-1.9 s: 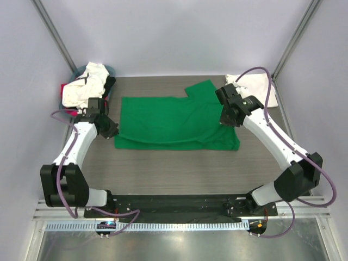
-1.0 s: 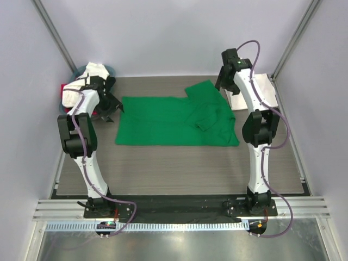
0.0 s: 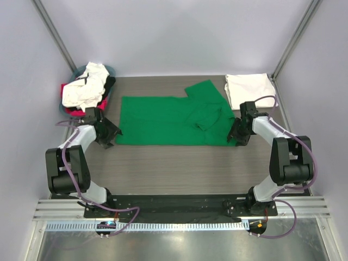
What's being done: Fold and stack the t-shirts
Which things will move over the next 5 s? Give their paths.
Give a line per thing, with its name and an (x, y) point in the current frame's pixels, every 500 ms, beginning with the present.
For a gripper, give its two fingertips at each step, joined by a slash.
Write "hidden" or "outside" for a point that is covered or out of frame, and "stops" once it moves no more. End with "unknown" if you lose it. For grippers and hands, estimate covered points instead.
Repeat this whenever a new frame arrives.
green t-shirt: (180, 119) (180, 119) (180, 114) (173, 129) (173, 130) (173, 130) (179, 134) (181, 136) stops
robot's left gripper: (113, 144)/(121, 134) (120, 142)/(120, 142) (109, 131)/(109, 131) (109, 166)/(116, 154) (107, 163)/(114, 149) (112, 164)/(113, 161) (111, 158)/(111, 158) (106, 164)/(113, 148) (95, 151)/(108, 138) (93, 150)/(106, 138) (93, 150)/(106, 138)
robot's right gripper: (229, 141)/(236, 144) (235, 143)/(235, 143) (245, 130)/(245, 130) (236, 153)/(244, 159) (225, 148)/(233, 154) (229, 149)/(229, 149) (241, 155)/(241, 155) (236, 153)/(247, 163) (229, 131)/(242, 139) (208, 137)/(217, 141) (205, 139)/(213, 143)

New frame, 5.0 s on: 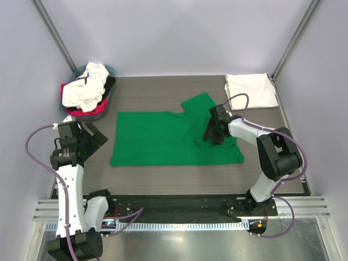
robot's left gripper: (93, 150)/(106, 138) (93, 150)/(106, 138) (92, 150)/(106, 138) (95, 151)/(108, 139) (120, 158)/(132, 148) (117, 165)/(127, 153) (108, 148)/(121, 134) (98, 146)/(116, 136) (99, 146)/(116, 137) (99, 147)/(116, 138) (105, 131)/(118, 123)
robot's right gripper: (205, 139)/(212, 143) (206, 140)/(207, 141) (193, 119)/(200, 122) (204, 131)/(213, 134) (220, 150)/(229, 155) (224, 151)/(232, 157) (227, 134)/(237, 140) (217, 98)/(225, 101) (210, 95)/(218, 97) (210, 97)/(210, 97) (211, 101)/(211, 101)

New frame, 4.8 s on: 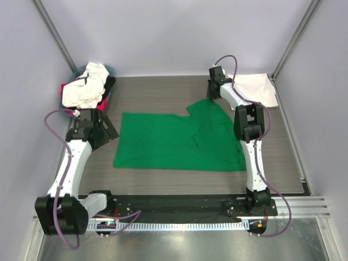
green t-shirt: (184, 140) (184, 141) (184, 141) (184, 141) (184, 140) (183, 142) (182, 147) (182, 149) stops
robot's left gripper: (100, 145)/(116, 136) (114, 111)/(123, 106) (121, 114)/(127, 111) (126, 113)/(128, 112) (126, 114)/(126, 114) (122, 118)/(122, 118) (121, 126)/(121, 126) (120, 129)/(120, 129) (119, 134)/(119, 134) (102, 137)/(109, 131) (102, 146)/(111, 140)
robot's right gripper: (211, 98)/(211, 98) (209, 103)/(209, 103) (210, 104)/(210, 104) (211, 105)/(211, 105) (213, 101)/(213, 101) (221, 109)/(221, 109) (228, 123)/(228, 123) (234, 137)/(234, 137) (236, 146)/(236, 146) (228, 150)/(240, 157) (207, 137)/(213, 139)

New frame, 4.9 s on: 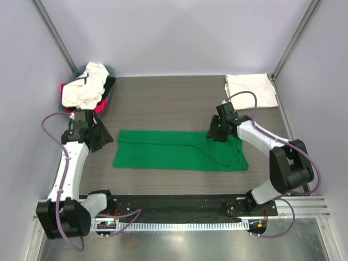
green t-shirt: (181, 151) (181, 151) (181, 151) (181, 151) (181, 151) (174, 149) (170, 147) (174, 143) (175, 139) stops
robot's left gripper: (102, 146)/(111, 140) (102, 146)/(111, 140) (102, 145)/(110, 139) (103, 145)/(111, 140) (134, 141)/(141, 138) (136, 146)/(142, 144) (140, 171)/(145, 168) (172, 178)/(179, 174) (167, 155)/(185, 150) (131, 165)/(148, 157) (134, 180)/(147, 173)
robot's right gripper: (208, 137)/(214, 139) (202, 142)/(206, 143) (190, 161)/(194, 161) (209, 137)/(215, 139) (219, 148)/(226, 151) (217, 146)/(224, 148) (195, 112)/(200, 114) (176, 95)/(182, 98) (170, 88)/(181, 94) (187, 107)/(202, 111) (192, 182)/(205, 183)

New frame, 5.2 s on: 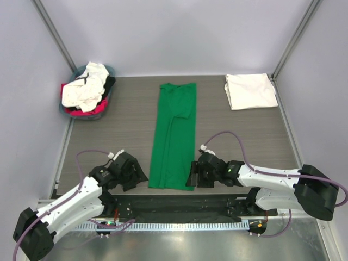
green t-shirt: (175, 139) (175, 139) (175, 139) (175, 137) (175, 124) (175, 120) stops
robot's left gripper: (136, 185)/(147, 178) (144, 184)/(150, 179) (150, 183)/(151, 183) (153, 179)/(153, 179) (153, 149)/(153, 149) (154, 126)/(154, 126) (155, 125)/(155, 125) (151, 106)/(156, 103) (151, 134)/(155, 132) (157, 146)/(160, 145) (157, 149)/(158, 148)
robot's right gripper: (187, 184)/(197, 185) (189, 186)/(193, 186) (191, 186)/(192, 186) (198, 183)/(198, 183) (198, 144)/(198, 144) (197, 125)/(197, 125) (194, 123)/(194, 123) (188, 100)/(199, 102) (185, 136)/(189, 136) (186, 148)/(188, 149) (186, 149)/(190, 150)

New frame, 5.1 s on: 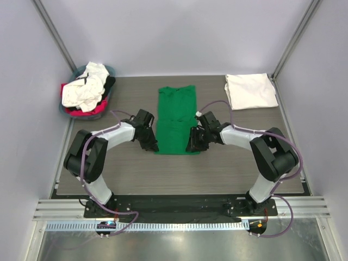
green t-shirt: (177, 121) (176, 123) (176, 123) (176, 123) (176, 123) (177, 123) (177, 133) (178, 141) (177, 139) (178, 135) (178, 134)
robot's left gripper: (156, 150)/(157, 149) (145, 153)/(156, 149) (142, 157)/(152, 152) (145, 155)/(153, 151) (151, 156)/(156, 152) (156, 153)/(156, 153) (159, 165)/(159, 165) (155, 154)/(155, 154) (152, 136)/(153, 135) (155, 116)/(157, 115) (146, 120)/(154, 116)
robot's right gripper: (188, 150)/(193, 151) (204, 155)/(216, 155) (193, 159)/(201, 161) (191, 155)/(193, 155) (192, 155)/(192, 155) (193, 156)/(193, 156) (199, 167)/(199, 167) (202, 151)/(202, 151) (201, 132)/(201, 132) (197, 117)/(199, 117) (192, 115)/(203, 117)

